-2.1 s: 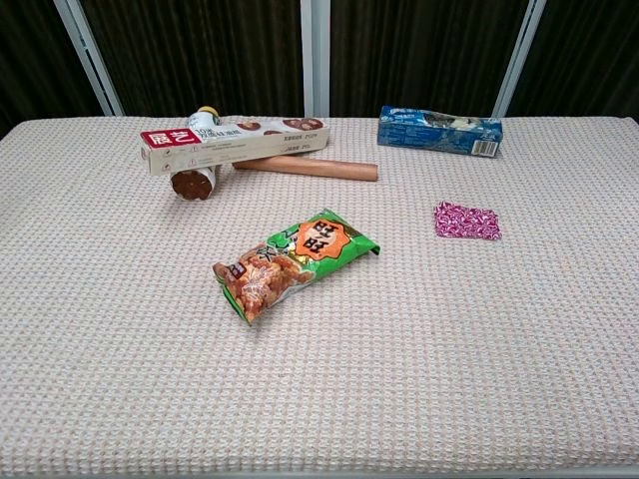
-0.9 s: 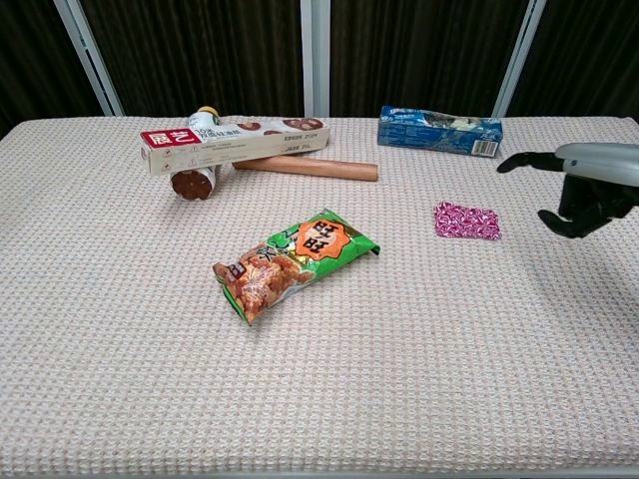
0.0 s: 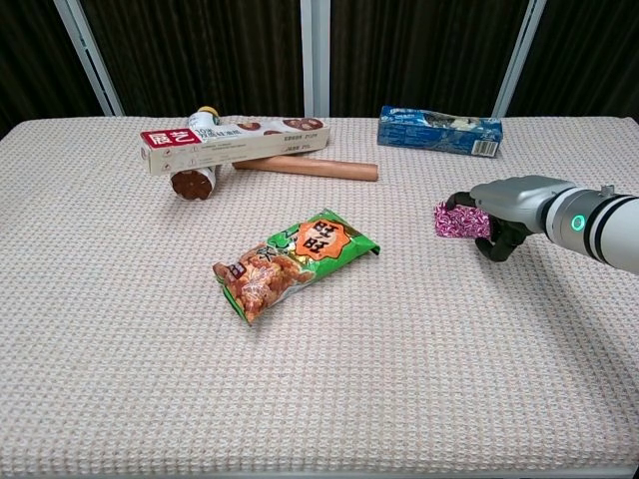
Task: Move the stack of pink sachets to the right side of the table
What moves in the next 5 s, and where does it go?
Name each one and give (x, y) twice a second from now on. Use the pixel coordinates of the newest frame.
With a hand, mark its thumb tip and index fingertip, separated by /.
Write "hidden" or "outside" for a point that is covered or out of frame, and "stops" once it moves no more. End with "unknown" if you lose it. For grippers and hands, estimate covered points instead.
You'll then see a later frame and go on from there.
pink patterned sachet: (467, 221) (467, 221) (479, 225) (512, 230) (546, 238) (578, 249) (589, 253) stops
pink patterned sachet: (467, 222) (467, 222) (475, 224) (499, 229) (513, 232) (513, 232) (513, 232) (513, 231) (508, 232) (502, 245) (506, 258)
five-fingered robot hand: (477, 241)/(447, 208) (474, 243)/(445, 214) (489, 252)/(457, 221) (520, 258)/(486, 226) (554, 259)/(519, 234) (588, 264)/(552, 239) (595, 260)/(560, 239) (568, 237)/(535, 216) (548, 251)/(517, 231) (546, 267)/(511, 244) (553, 278)/(517, 254)

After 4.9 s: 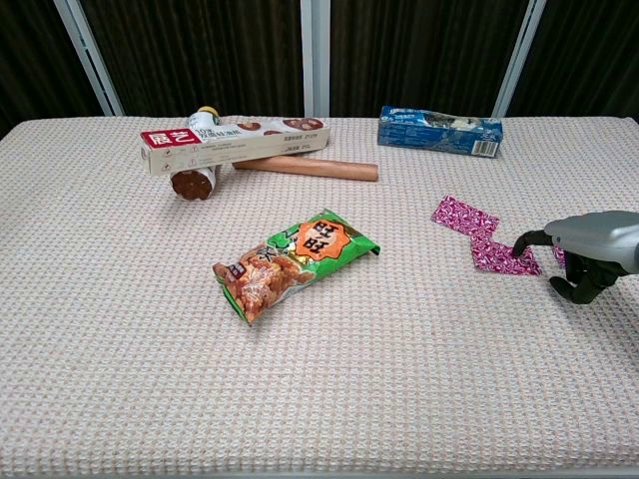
five-fingered robot hand: (551, 279)/(515, 255) (559, 274)/(524, 250) (493, 215)/(509, 165) (460, 206)/(495, 179) (458, 218)/(494, 190) (458, 228)/(494, 204) (451, 233)/(485, 208) (454, 239)/(476, 209) (461, 240)/(480, 210) (474, 240)/(485, 210) (484, 237)/(485, 203)

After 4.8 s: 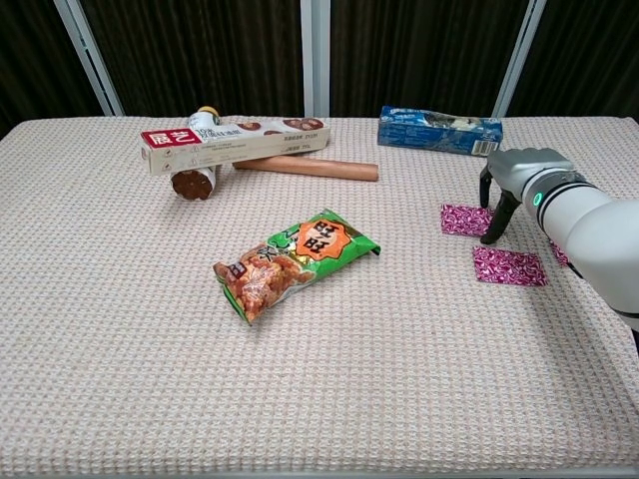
pink patterned sachet: (473, 221) (473, 215) (504, 195) (590, 221) (608, 244) (603, 249) (596, 249) stops
five-fingered robot hand: (483, 241)/(484, 207) (486, 233)/(486, 199) (522, 214)/(517, 175) (609, 242)/(600, 202) (628, 263)/(619, 226) (622, 267)/(614, 231) (613, 269)/(607, 233) (613, 272)/(603, 233) (606, 269)/(595, 229) (573, 262)/(564, 223) (529, 266)/(525, 230)

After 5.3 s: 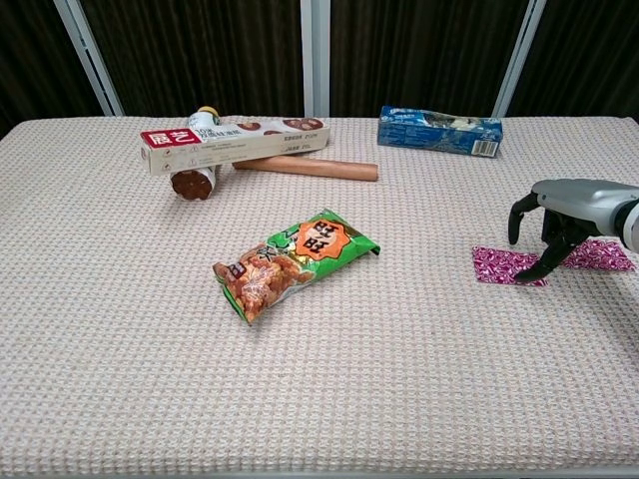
pink patterned sachet: (509, 266) (509, 266) (509, 266) (509, 268) (519, 256) (563, 238) (604, 245) (599, 247) (592, 245) (590, 247) (591, 252)
five-fingered robot hand: (516, 278)/(512, 242) (510, 284)/(506, 245) (509, 285)/(507, 247) (512, 288)/(509, 249) (528, 276)/(521, 236) (571, 256)/(567, 218) (612, 262)/(608, 226) (608, 265)/(602, 228) (601, 264)/(595, 226) (601, 266)/(593, 227) (603, 269)/(590, 230)

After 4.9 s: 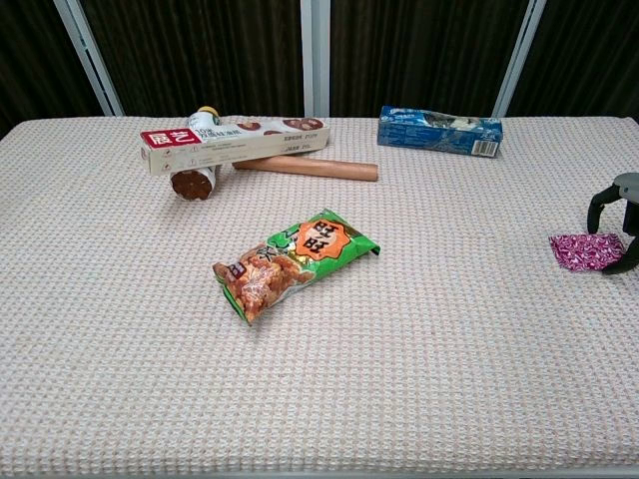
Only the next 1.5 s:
five-fingered robot hand: (604, 270)/(592, 233) (600, 264)/(582, 220) (574, 244)/(570, 199) outside

